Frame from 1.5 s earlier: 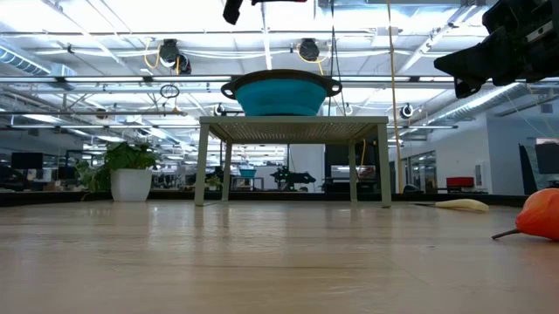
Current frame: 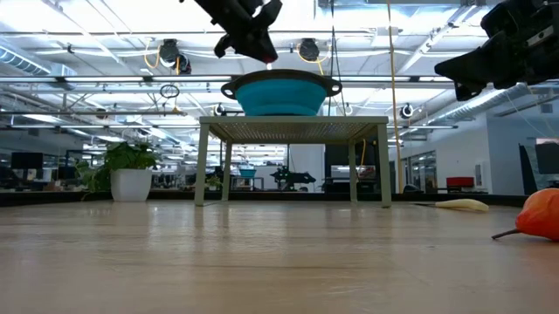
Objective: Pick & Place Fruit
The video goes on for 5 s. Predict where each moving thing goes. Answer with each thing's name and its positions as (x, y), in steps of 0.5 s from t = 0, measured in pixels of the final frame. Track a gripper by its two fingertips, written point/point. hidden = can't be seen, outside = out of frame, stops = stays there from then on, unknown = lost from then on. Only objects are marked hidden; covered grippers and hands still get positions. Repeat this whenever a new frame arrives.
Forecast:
robot's left gripper: (271, 59)/(276, 57) (272, 65)/(276, 63) (268, 69)/(272, 67) (270, 92)/(275, 90) (263, 89)/(267, 86) (259, 88)/(265, 85) (256, 90)/(265, 85) (255, 48)/(264, 39) (224, 26)/(230, 17) outside outside

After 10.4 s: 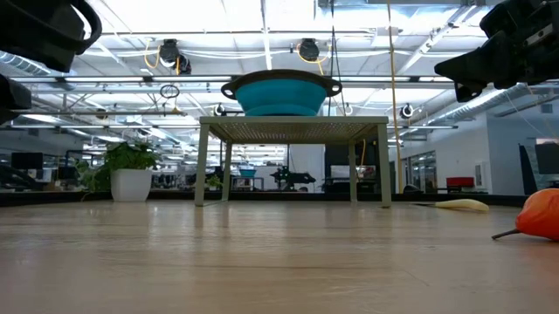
robot's left gripper: outside outside outside outside outside (27, 75)/(16, 53) outside outside outside outside outside

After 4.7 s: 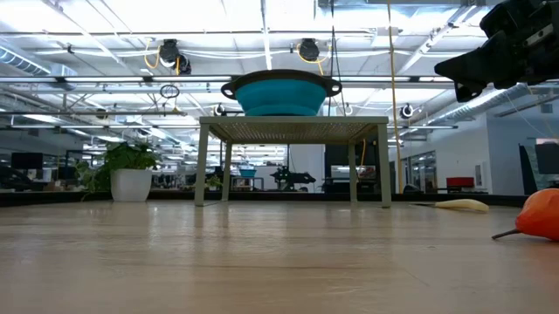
orange pear with stem: hidden hidden hidden hidden (273, 15) (271, 50) (266, 47) (261, 43) stops
robot's left gripper: outside outside outside outside (279, 19)/(283, 16) (276, 51)/(279, 53) (270, 64)/(273, 67) (265, 49)/(269, 51) (260, 38)/(265, 38) (260, 38)/(265, 39) (264, 45)/(269, 43)

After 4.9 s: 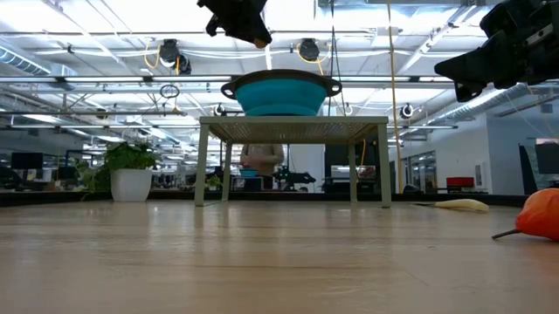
orange pear with stem: (261, 39) (262, 42) (262, 45) (263, 49) (264, 60) (265, 69) hidden hidden hidden hidden hidden
robot's left gripper: (264, 42)/(270, 40) (261, 51)/(266, 49) (265, 49)/(270, 46) (265, 52)/(270, 50) (266, 66)/(272, 63) (265, 75)/(271, 72) (265, 82)/(271, 80) (263, 89)/(269, 88) (260, 93)/(265, 91) stops

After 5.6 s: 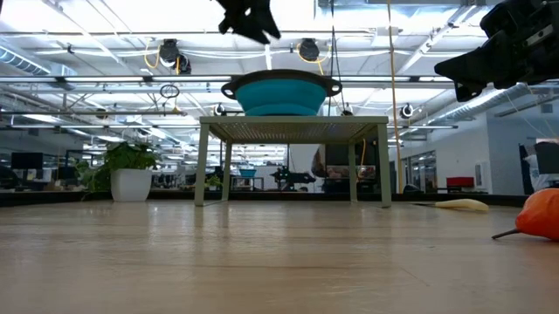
robot's left gripper: (268, 44)/(278, 38) (260, 39)/(271, 32) (261, 39)/(270, 32) (271, 22)/(272, 21) outside outside (232, 3)/(232, 3) (189, 9)/(189, 9) (156, 37)/(155, 36) (142, 54)/(142, 53) (141, 51)/(141, 51)
robot's right gripper: (436, 71)/(435, 71) (435, 70)/(435, 70) (435, 69)/(435, 70) (435, 69)/(435, 70) (436, 70)/(435, 70) (438, 80)/(437, 80) (450, 76)/(449, 76) (441, 55)/(440, 56) (447, 22)/(447, 22) outside outside

